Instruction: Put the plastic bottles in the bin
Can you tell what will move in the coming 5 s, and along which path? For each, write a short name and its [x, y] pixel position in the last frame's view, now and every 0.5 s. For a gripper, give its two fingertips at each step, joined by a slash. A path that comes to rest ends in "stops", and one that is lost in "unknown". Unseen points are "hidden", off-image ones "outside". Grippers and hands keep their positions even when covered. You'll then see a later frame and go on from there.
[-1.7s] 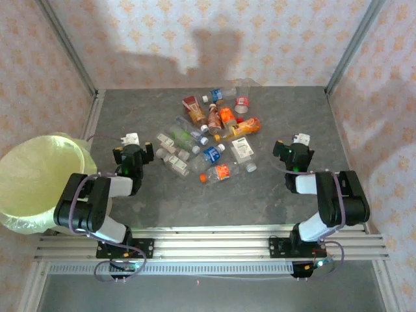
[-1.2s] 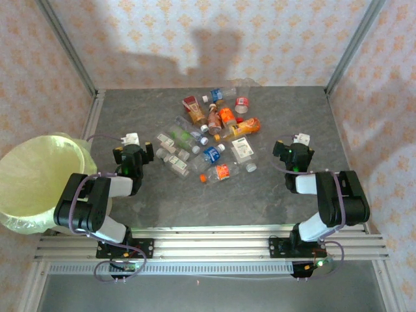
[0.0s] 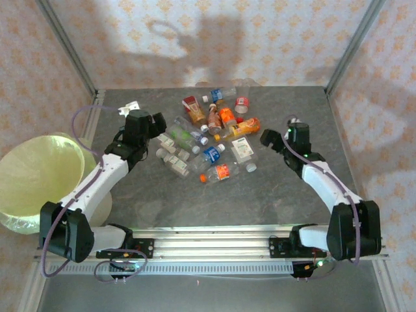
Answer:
square clear bottle with white label: [243, 153] [243, 153] [244, 153] [244, 149] [240, 142] [227, 138] [223, 138] [209, 140] [136, 125] hidden hidden
left gripper: [147, 117]/[162, 122] [152, 122]/[166, 128] [156, 124]/[169, 131] [169, 124]/[182, 131] [195, 121]/[208, 128] [215, 122]/[228, 128] [216, 125]/[227, 131] [198, 130]/[213, 130] [123, 121]/[146, 118] [41, 143]/[72, 138] [24, 153]/[52, 148]
right gripper: [263, 136]/[286, 135] [243, 153]/[261, 142] [236, 159]/[251, 145] [238, 156]/[252, 143] [237, 153]/[251, 138] [224, 152]/[239, 134] [220, 154]/[237, 130] [233, 139]/[256, 131] [248, 135]/[274, 130] stops

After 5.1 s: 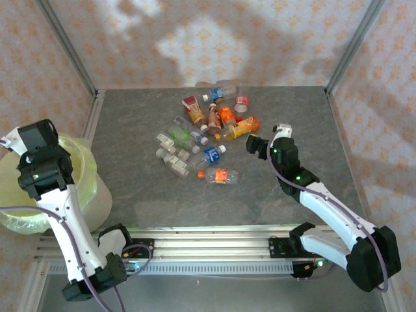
clear bottle with orange cap and label: [218, 175] [218, 175] [218, 175] [218, 175] [218, 175] [218, 175] [218, 175] [219, 176] [220, 175] [223, 164] [224, 139]
bin with yellow-green liner: [53, 184] [56, 184] [64, 172] stops
left gripper: [29, 151]/[55, 146] [49, 148]/[73, 142] [53, 143]/[76, 135] [42, 146]/[84, 133] [42, 148]/[86, 133] [58, 125]/[95, 118] [117, 110]/[145, 107] [151, 106]/[174, 105] [166, 109]/[187, 110] [174, 111]/[194, 112] [192, 113]/[209, 118]
right gripper: [250, 136]/[275, 129] [250, 137]/[275, 130] [250, 137]/[275, 130] [250, 139]/[274, 131] [247, 143]/[270, 133] [226, 165]/[242, 147] [223, 180]/[233, 160] [225, 187]/[230, 168] [228, 186]/[232, 170] [228, 177]/[237, 162] [223, 155]/[238, 140]

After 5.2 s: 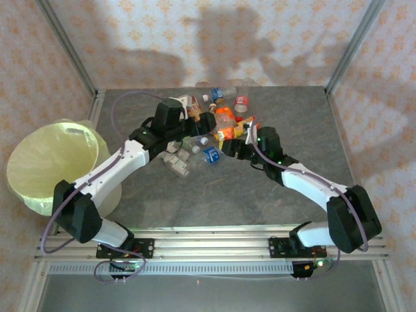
clear bottle with orange cap and label: [225, 129] [218, 126] [214, 125] [192, 124] [170, 122] [127, 121] [69, 126] [48, 148] [58, 156] [71, 163] hidden
left gripper: [199, 114]/[214, 121] [209, 114]/[225, 120] [209, 118]/[224, 120] [188, 119]/[204, 118] [167, 119]/[185, 117] [121, 117]/[144, 115] [50, 129]/[79, 119] [33, 155]/[57, 138] [39, 160]/[72, 151] [37, 162]/[83, 151] [53, 141]/[94, 132]
right gripper: [220, 146]/[238, 131] [214, 143]/[237, 131] [211, 142]/[235, 130] [221, 141]/[246, 131] [231, 140]/[258, 133] [240, 136]/[267, 130] [240, 135]/[266, 128] [238, 134]/[264, 125] [238, 134]/[263, 125] [241, 135]/[266, 127] [242, 136]/[268, 128]

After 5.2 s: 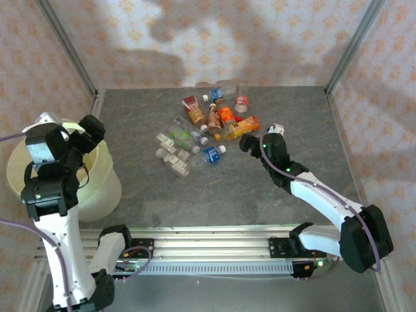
clear bottle with white cap and pale label: [174, 163] [174, 163] [174, 163] [174, 163] [172, 164] [170, 165] [168, 165] [166, 147] [150, 121] [119, 101] [65, 107]
left gripper: [62, 130]/[99, 123] [129, 123]/[157, 127] [162, 142]/[187, 143] [165, 162]/[190, 155] [161, 169]/[186, 160] [160, 171]/[182, 164] [161, 170]/[179, 165] [159, 152]/[178, 148] [145, 131]/[166, 127] [114, 118]/[140, 114] [56, 127]/[88, 118]
right gripper: [242, 136]/[268, 129] [244, 137]/[270, 131] [246, 139]/[272, 133] [247, 140]/[272, 134] [247, 140]/[272, 134] [247, 140]/[272, 134] [245, 142]/[269, 135] [233, 150]/[256, 137] [223, 155]/[244, 142] [217, 156]/[238, 145] [217, 155]/[237, 145]

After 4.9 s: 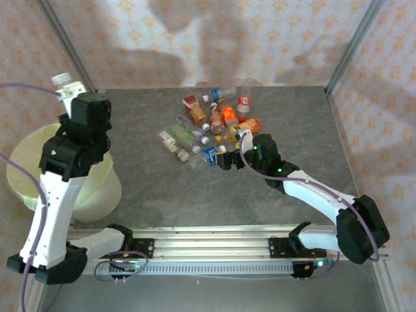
clear bottle with orange cap and label: hidden hidden hidden [74, 168] [77, 171] [79, 175] hidden hidden [81, 175] stops
clear bottle with white cap and pale label: [75, 101] [27, 127] hidden hidden hidden hidden hidden [62, 178] stops
left gripper: [65, 121]/[98, 114] [22, 151]/[49, 133] [22, 165]/[57, 143] [22, 178]/[66, 152] [27, 178]/[71, 149] [49, 156]/[88, 133] [94, 114]/[126, 109] [172, 117]/[191, 122] [209, 141]/[225, 152] [205, 153]/[224, 165] [205, 155]/[221, 166]
right gripper: [217, 155]/[237, 145] [217, 155]/[237, 145] [216, 154]/[236, 144] [215, 154]/[236, 143] [219, 152]/[241, 138] [227, 149]/[250, 137] [235, 148]/[259, 143] [235, 149]/[257, 148] [244, 148]/[264, 147] [248, 148]/[268, 147] [248, 148]/[268, 147]

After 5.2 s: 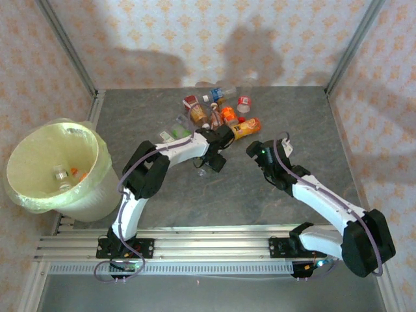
clear bottle with blue label: [211, 159] [211, 160] [210, 160] [210, 154] [204, 141] [167, 124] [113, 106] hidden hidden hidden hidden
left gripper: [205, 156]/[220, 166] [206, 156]/[221, 165] [205, 157]/[219, 165] [205, 152]/[220, 160] [197, 140]/[213, 145] [160, 127]/[180, 129] [108, 118]/[133, 117] [70, 137]/[97, 129] [40, 156]/[65, 139] [39, 165]/[47, 134] [39, 170]/[36, 131]
right gripper: [248, 148]/[268, 147] [249, 150]/[268, 148] [247, 153]/[268, 148] [241, 154]/[264, 145] [233, 154]/[257, 141] [228, 153]/[252, 139] [226, 153]/[249, 139] [225, 151]/[248, 138] stops

